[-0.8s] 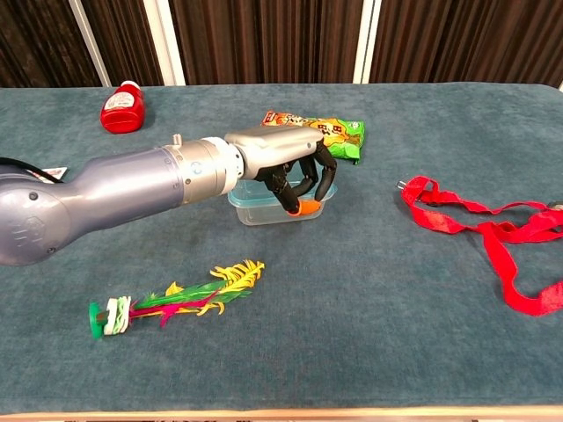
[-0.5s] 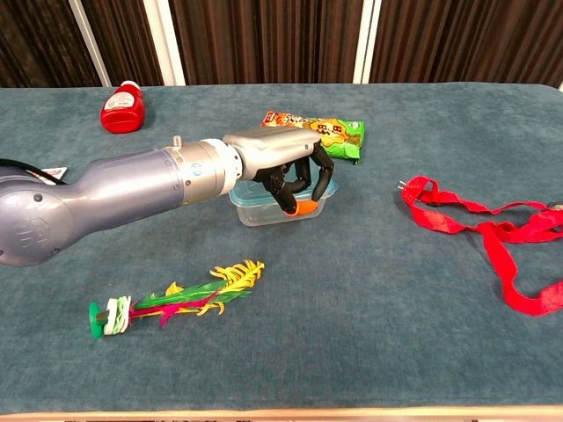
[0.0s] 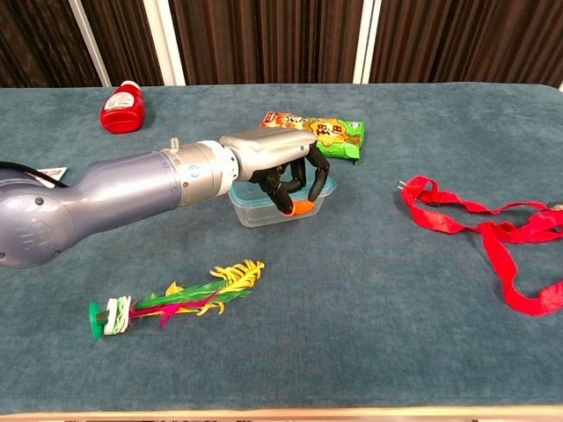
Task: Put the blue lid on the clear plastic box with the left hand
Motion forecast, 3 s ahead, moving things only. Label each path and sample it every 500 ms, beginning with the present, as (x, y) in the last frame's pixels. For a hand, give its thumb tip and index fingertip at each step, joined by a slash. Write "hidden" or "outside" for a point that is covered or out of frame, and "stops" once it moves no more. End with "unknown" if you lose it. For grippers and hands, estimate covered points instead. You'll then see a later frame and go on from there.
silver and black robot hand: (312, 205)/(311, 200) (309, 207)/(307, 203) (307, 208)/(306, 205) (305, 210)/(304, 207) (303, 201)/(301, 197) (305, 182)/(303, 177) (226, 136)/(223, 129)

